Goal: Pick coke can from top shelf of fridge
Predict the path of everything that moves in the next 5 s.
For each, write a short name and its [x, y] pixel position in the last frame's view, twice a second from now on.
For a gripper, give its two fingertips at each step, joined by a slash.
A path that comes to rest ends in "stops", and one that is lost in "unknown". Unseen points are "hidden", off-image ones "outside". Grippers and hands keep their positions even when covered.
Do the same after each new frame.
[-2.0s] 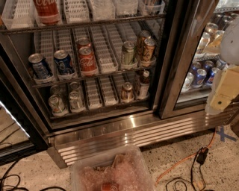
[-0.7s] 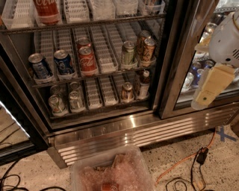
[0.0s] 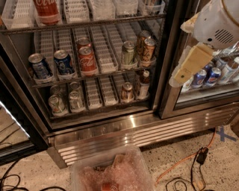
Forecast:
yellow two-finger gripper: [173, 84]/[182, 28] [167, 81]/[178, 24] [146, 74]/[159, 13] [130, 68]/[143, 6] [117, 61]/[134, 4] [106, 54]/[128, 6] [93, 47]/[119, 7] [86, 44]/[113, 5] [78, 43]/[104, 5] [69, 42]/[94, 6] [60, 42]/[83, 7]

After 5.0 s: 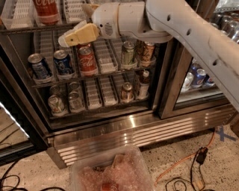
yellow two-finger gripper: [60, 42]/[83, 7] [50, 37]/[73, 0] [41, 37]/[64, 0] [37, 39]/[58, 1] [32, 38]/[53, 0] [31, 37]/[54, 0] [28, 35]/[55, 0] [27, 34]/[54, 0] [26, 30]/[53, 0] [25, 26]/[51, 0] [23, 27]/[49, 0]

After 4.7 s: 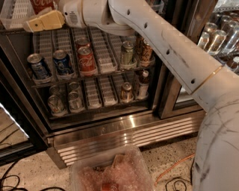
red coke can: [44, 7] [44, 7] [43, 7] [42, 7] [41, 7] [41, 7] [41, 7] [40, 5] [38, 1] [37, 0] [36, 0]
yellow two-finger gripper: [25, 26]/[50, 0] [22, 28]/[49, 0] [20, 23]/[47, 0] [21, 18]/[46, 0] [25, 12]/[45, 0] [29, 9]/[44, 0] [29, 9]/[44, 0] [28, 7]/[44, 0] [27, 3]/[43, 0] [28, 1]/[43, 0] [28, 0]/[43, 0]

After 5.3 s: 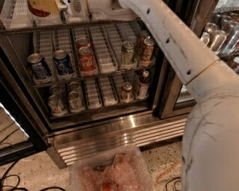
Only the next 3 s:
red coke can: [37, 0] [37, 5] [38, 13] [47, 17] [54, 23] [56, 27] [58, 32]
yellow two-finger gripper: [29, 0]/[44, 0] [30, 5]/[45, 0] [33, 12]/[46, 0] [42, 19]/[54, 3] [49, 26]/[60, 9] [50, 31]/[62, 13] [52, 36]/[64, 18]

